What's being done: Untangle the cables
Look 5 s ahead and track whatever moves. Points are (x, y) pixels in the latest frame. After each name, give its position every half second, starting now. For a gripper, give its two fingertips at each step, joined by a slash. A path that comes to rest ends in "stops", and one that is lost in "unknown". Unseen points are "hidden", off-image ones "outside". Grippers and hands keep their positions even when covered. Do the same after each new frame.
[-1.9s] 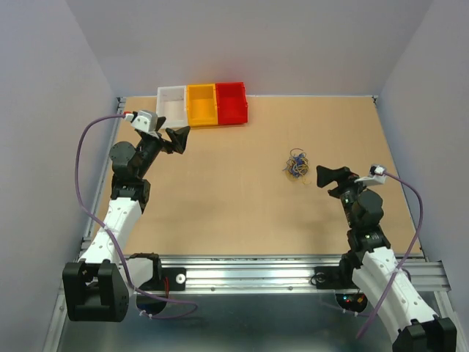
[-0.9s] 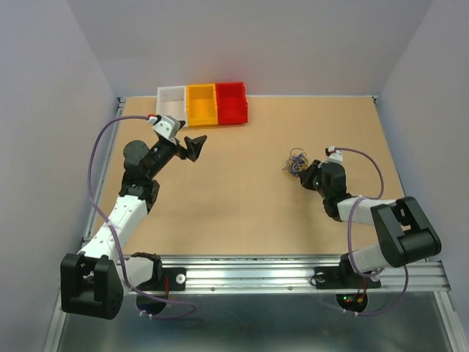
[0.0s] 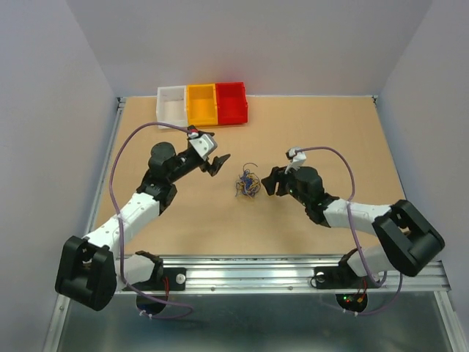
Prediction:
blue cable: (248, 183) (248, 183) (248, 183) (248, 184) (240, 166) (229, 151) (249, 174) (253, 183) (243, 173) (224, 150) (222, 154)
yellow cable: (248, 186) (248, 186) (248, 186) (248, 187) (242, 168) (232, 154) (251, 178) (254, 185) (244, 175) (227, 154) (223, 161)
dark purple cable: (248, 180) (248, 180) (248, 181) (248, 182) (245, 167) (238, 155) (251, 175) (254, 183) (250, 173) (244, 155) (233, 160)
dark purple cable: (247, 183) (247, 183) (248, 184) (248, 185) (241, 167) (230, 151) (250, 175) (254, 183) (244, 172) (225, 150) (224, 155)
robot's left gripper: (214, 134)/(229, 154) (228, 148)/(240, 166) (237, 160)/(246, 177) (247, 173)/(251, 180) (241, 165)/(241, 165) (217, 139)/(217, 139) (250, 168)/(250, 168) (254, 178)/(254, 178) (236, 155)/(236, 155) (192, 130)/(193, 130) (215, 135)/(215, 135)
robot's right gripper: (261, 180)/(272, 176) (250, 184)/(260, 180) (255, 180)/(255, 180) (256, 179)/(256, 179) (277, 173)/(277, 173) (300, 169)/(306, 170) (266, 191)/(279, 184) (258, 186)/(263, 182) (269, 173)/(269, 173) (305, 166)/(305, 166) (299, 172)/(314, 173)

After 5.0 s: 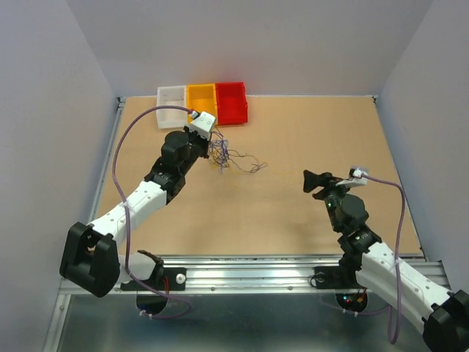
blue cable: (220, 152) (250, 181) (251, 189) (244, 170) (225, 133) (237, 152) (250, 166) (248, 178) (249, 185) (261, 189) (270, 192)
yellow cable: (221, 158) (249, 192) (245, 197) (239, 178) (222, 146) (233, 165) (246, 178) (242, 192) (243, 199) (259, 200) (271, 199)
dark purple cable: (232, 158) (246, 187) (251, 197) (246, 182) (223, 137) (232, 160) (245, 173) (247, 183) (248, 189) (259, 192) (270, 194)
dark purple cable: (222, 153) (249, 182) (249, 191) (243, 171) (223, 133) (236, 152) (249, 167) (248, 181) (248, 188) (259, 191) (268, 194)
robot's left gripper: (211, 133)/(211, 133) (248, 163)/(248, 163) (253, 173)/(253, 174) (238, 151)/(238, 151) (208, 81)/(208, 81) (232, 107)/(232, 107) (258, 144)/(258, 144) (261, 159)/(261, 159) (254, 144)/(258, 154) (260, 153)/(266, 178) (273, 177)/(274, 180)
robot's right gripper: (303, 171)/(318, 173) (266, 197)/(276, 186) (247, 195)/(252, 186) (242, 177)/(245, 174) (247, 174)/(248, 174) (246, 184)/(260, 173) (246, 191)/(254, 179) (247, 187)/(255, 177) (255, 187)/(255, 187) (275, 182)/(275, 182) (278, 184)/(278, 184)

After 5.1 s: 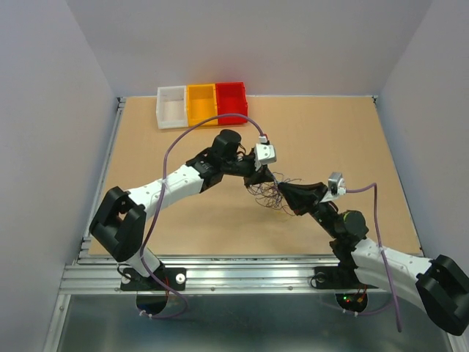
blue cable: (270, 191) (262, 186) (260, 180) (226, 134) (243, 157) (261, 185) (261, 191) (262, 191) (265, 195) (264, 195) (274, 193)
yellow cable: (270, 197) (262, 191) (260, 183) (232, 142) (243, 163) (261, 198) (259, 202) (260, 199) (262, 202) (262, 208) (277, 207)
dark purple cable: (271, 194) (263, 188) (262, 183) (253, 147) (255, 162) (266, 187) (272, 201) (273, 200) (274, 203) (273, 203) (278, 189)
dark purple cable: (269, 193) (261, 187) (259, 180) (231, 141) (245, 159) (262, 186) (263, 194) (265, 194) (266, 197) (266, 198) (275, 193)
robot's left gripper: (274, 179)/(274, 179) (273, 176)/(273, 176) (266, 164)/(266, 164) (200, 117)/(200, 117) (233, 130)/(233, 130) (262, 161)/(262, 161) (267, 173)/(267, 173) (267, 180)/(267, 180) (274, 192)/(274, 192) (271, 167)/(273, 177) (250, 143)/(264, 165)
robot's right gripper: (278, 184)/(279, 183) (265, 194)/(272, 186) (273, 178)/(273, 178) (325, 172)/(325, 172) (306, 175)/(323, 174) (263, 198)/(275, 188) (260, 195)/(269, 184) (259, 197)/(267, 187) (260, 196)/(264, 190) (267, 194)/(267, 194) (292, 175)/(292, 175)

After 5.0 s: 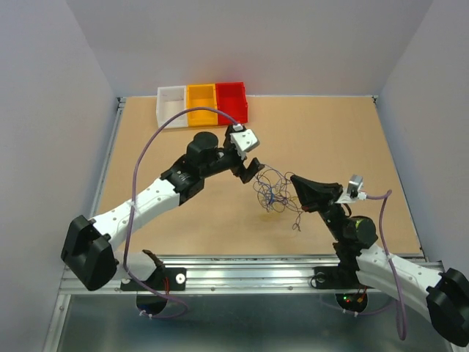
white, yellow and red bin set: (202, 105) (202, 105) (202, 105) (202, 105) (202, 105) (202, 105) (202, 105) (203, 105) (207, 107) (209, 117) (212, 126)
blue cable: (274, 193) (277, 191) (284, 189) stops
yellow cable: (277, 207) (283, 207) (288, 203) stops
dark purple cable: (278, 188) (280, 186) (288, 158) (277, 104) (263, 89) (252, 80) (243, 82) (234, 72) (228, 83) (235, 101) (242, 123)
dark purple cable: (276, 193) (278, 191) (283, 185) stops
robot's left gripper: (250, 143)/(264, 164) (251, 137)/(265, 160) (266, 161)/(276, 183) (258, 153)/(272, 175) (226, 122)/(247, 134) (186, 120)/(207, 122) (183, 102)/(202, 103) (185, 107)/(199, 108) (190, 108)/(195, 109) (191, 119)/(196, 119) (193, 127)/(198, 127)
robot's right gripper: (292, 175)/(292, 175) (293, 170)/(293, 170) (297, 131)/(297, 131) (305, 70)/(305, 70) (278, 73)/(278, 73) (265, 55)/(265, 55) (254, 50)/(254, 50) (239, 42)/(239, 42) (238, 46)/(238, 46) (241, 66)/(241, 66) (251, 97)/(251, 97)

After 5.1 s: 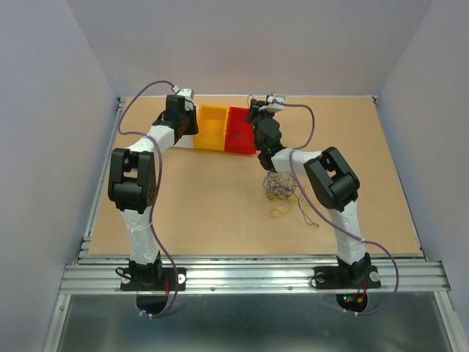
white, yellow and red bin set: (213, 128) (214, 134) (218, 138) stops
blue cable: (284, 189) (284, 189) (284, 189) (284, 189) (284, 189) (284, 189) (284, 189) (284, 191) (279, 188) (268, 184) (268, 184)
yellow cable: (287, 202) (287, 202) (287, 202) (287, 202) (287, 202) (287, 202) (285, 203) (284, 204) (275, 202) (260, 197) (263, 200)
dark purple cable: (243, 128) (243, 138) (247, 144) stops
dark purple cable: (281, 185) (281, 185) (281, 185) (281, 185) (281, 185) (281, 185) (282, 187) (284, 189) (279, 187) (269, 181) (269, 180)
robot's left gripper: (193, 128)/(198, 128) (193, 134)/(198, 134) (193, 133)/(207, 133) (187, 123)/(206, 124) (233, 139)/(248, 151) (245, 144)/(257, 161) (249, 149)/(260, 167) (249, 149)/(260, 167) (251, 152)/(261, 171) (244, 148)/(255, 170) (251, 156)/(259, 180)
robot's right gripper: (251, 99)/(251, 99) (245, 118)/(245, 118) (241, 127)/(246, 128) (249, 120)/(265, 120) (281, 174)/(298, 173) (282, 184)/(299, 183) (285, 189)/(296, 189) (287, 196)/(287, 196) (283, 171)/(283, 171) (261, 163)/(261, 163) (255, 172)/(255, 172)

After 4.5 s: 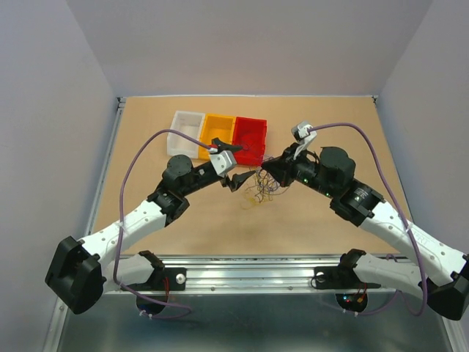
blue cable: (267, 183) (268, 184) (268, 184) (269, 188) (271, 194) (273, 199) (275, 201) (275, 199) stops
yellow cable: (259, 197) (264, 200) (269, 203) (269, 208) (268, 213) stops
dark purple cable: (268, 180) (269, 180) (269, 180) (276, 162) (287, 135) (304, 109) (335, 94) (342, 99) (297, 98) (264, 103) (262, 104)
robot's left gripper: (243, 148)/(255, 170) (253, 158)/(260, 181) (261, 168)/(264, 186) (272, 183)/(273, 190) (275, 185)/(276, 190) (282, 177)/(282, 177) (275, 187)/(278, 193) (263, 162)/(270, 174) (243, 144)/(252, 157) (250, 151)/(255, 168) (253, 155)/(254, 158)
robot's right gripper: (260, 165)/(260, 165) (255, 173)/(255, 173) (252, 174)/(252, 174) (267, 85)/(267, 85) (300, 29)/(300, 29) (335, 29)/(335, 29) outside outside outside (271, 18)/(271, 18) (269, 18)/(269, 18)

